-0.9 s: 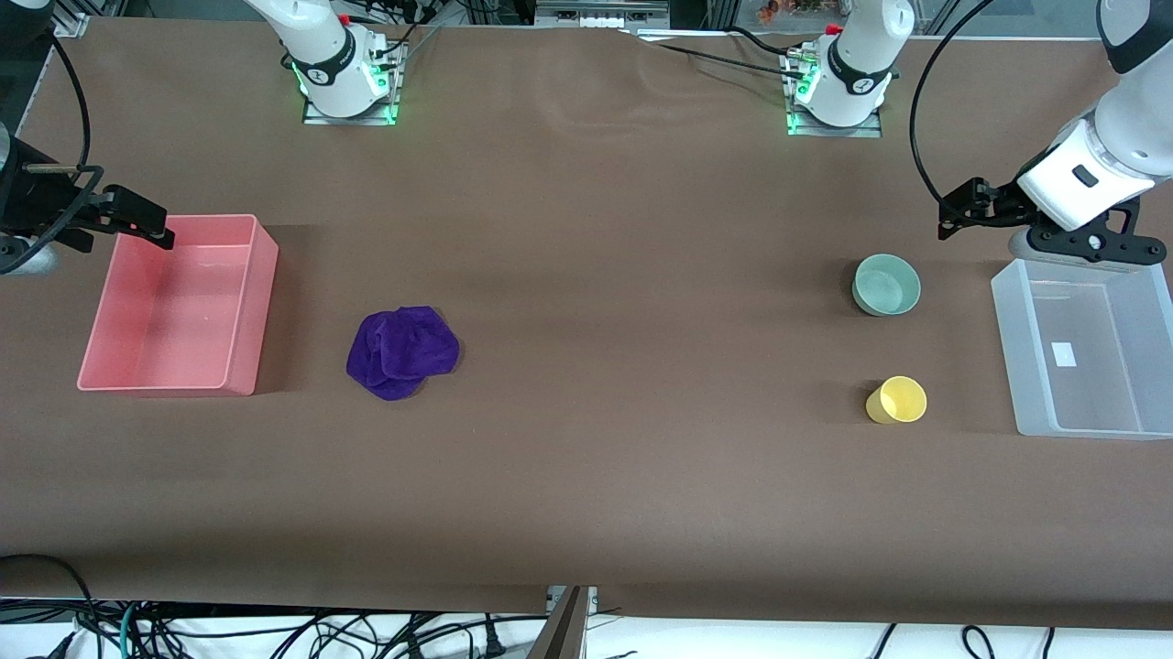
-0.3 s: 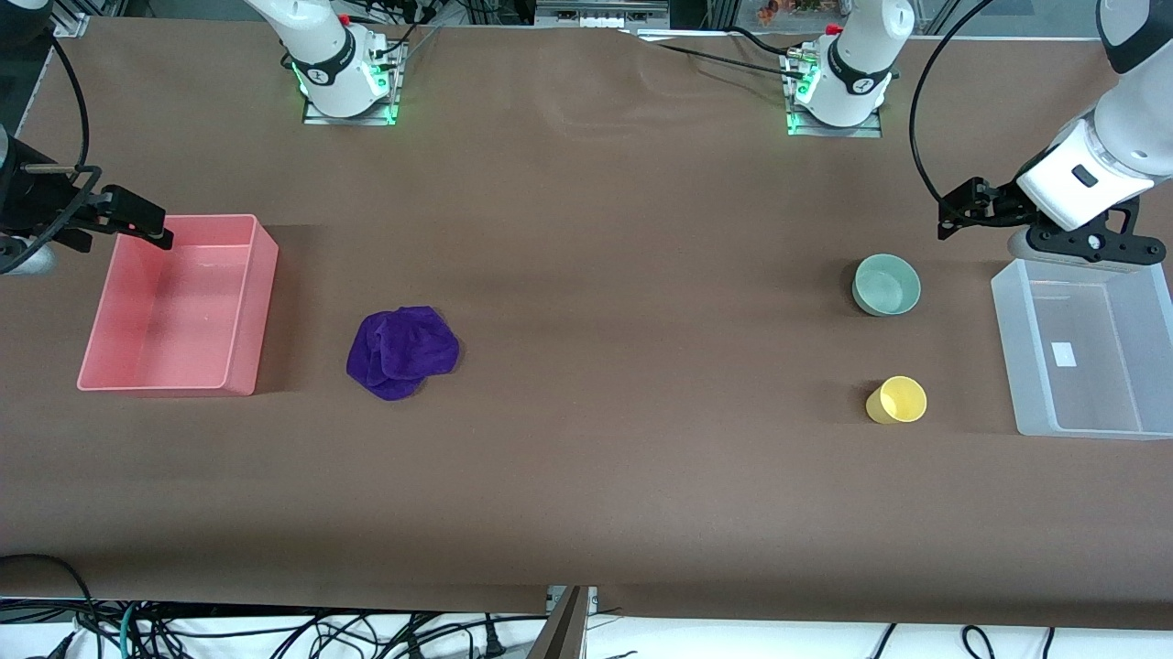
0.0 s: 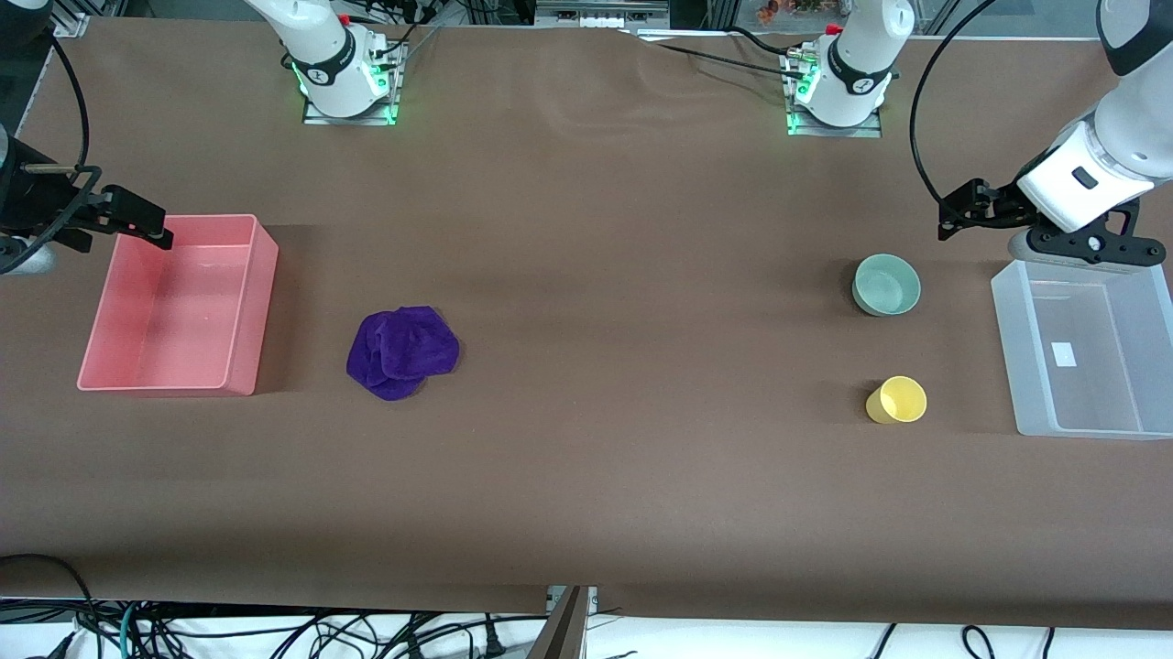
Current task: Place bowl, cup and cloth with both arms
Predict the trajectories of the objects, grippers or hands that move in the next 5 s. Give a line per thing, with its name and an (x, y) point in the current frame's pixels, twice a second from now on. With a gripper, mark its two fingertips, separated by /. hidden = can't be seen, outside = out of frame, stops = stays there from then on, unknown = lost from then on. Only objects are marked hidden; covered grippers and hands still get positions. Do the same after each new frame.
purple cloth: (403, 351) (403, 351) (403, 351) (403, 351) (403, 351) (403, 351) (400, 350) (366, 348) (300, 330) (226, 307) (184, 293)
green bowl: (885, 286) (885, 286) (885, 286) (885, 286) (885, 286) (885, 286) (882, 284) (962, 278) (1014, 296) (1048, 322) (1073, 341)
robot's left gripper: (943, 234)/(1012, 243) (943, 234)/(1012, 244) (946, 241)/(1014, 249) (920, 269)/(976, 284) (897, 280)/(942, 301) (883, 286)/(914, 302) (899, 298)/(901, 299) (966, 294)/(968, 295) (1118, 315)/(1120, 316) (1095, 351)/(1097, 352) (1100, 349)/(1121, 361)
robot's right gripper: (91, 244)/(166, 242) (90, 246)/(164, 243) (119, 266)/(188, 265) (224, 327)/(281, 323) (313, 355)/(363, 348) (360, 344)/(405, 340) (379, 342)/(392, 341) (367, 342)/(372, 341) (209, 290)/(215, 289) (121, 277)/(125, 276) (158, 281)/(162, 279)

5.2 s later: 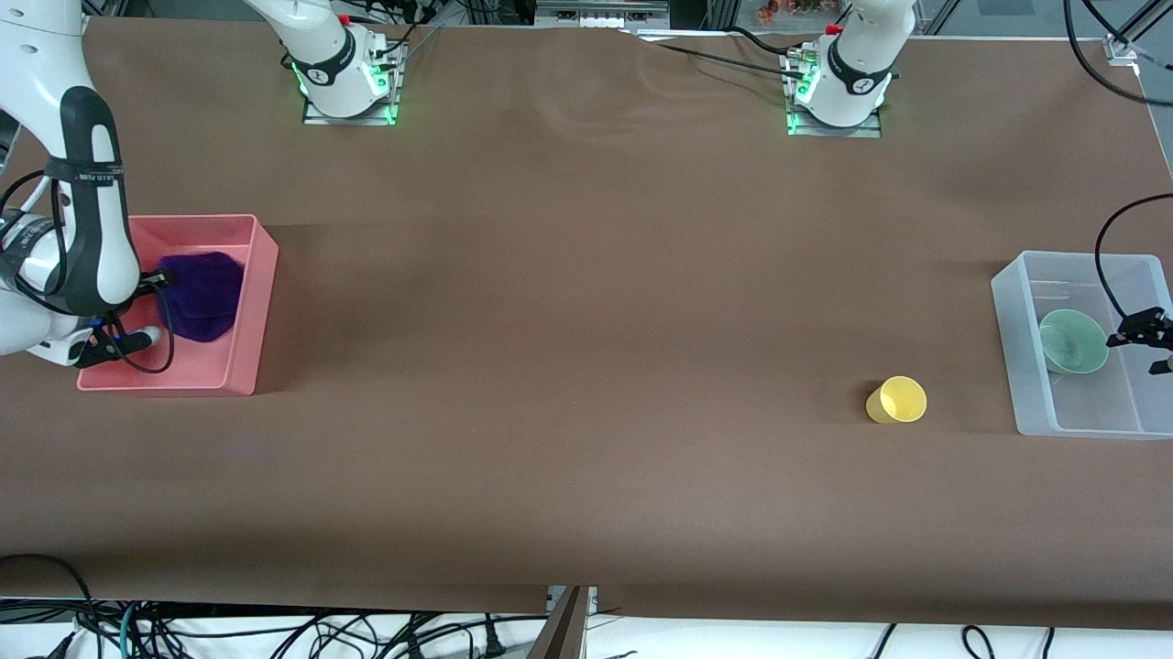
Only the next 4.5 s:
yellow cup: (896, 399) (896, 399) (896, 399) (904, 394) (971, 366) (1091, 322) (1077, 328) stops
robot's left gripper: (1109, 343)/(1148, 366) (987, 365)/(1036, 385) (906, 395)/(943, 403) (912, 400)/(919, 400) (988, 370)/(990, 370) (1133, 327)/(1135, 327) (1093, 329)/(1103, 334) (1070, 293)/(1122, 320) (969, 259)/(1038, 283) (966, 217)/(1038, 228)
robot's right gripper: (158, 282)/(174, 277) (76, 296)/(131, 277) (102, 252)/(167, 229) (115, 254)/(189, 244) (50, 229)/(134, 224) (57, 234)/(140, 227) stops

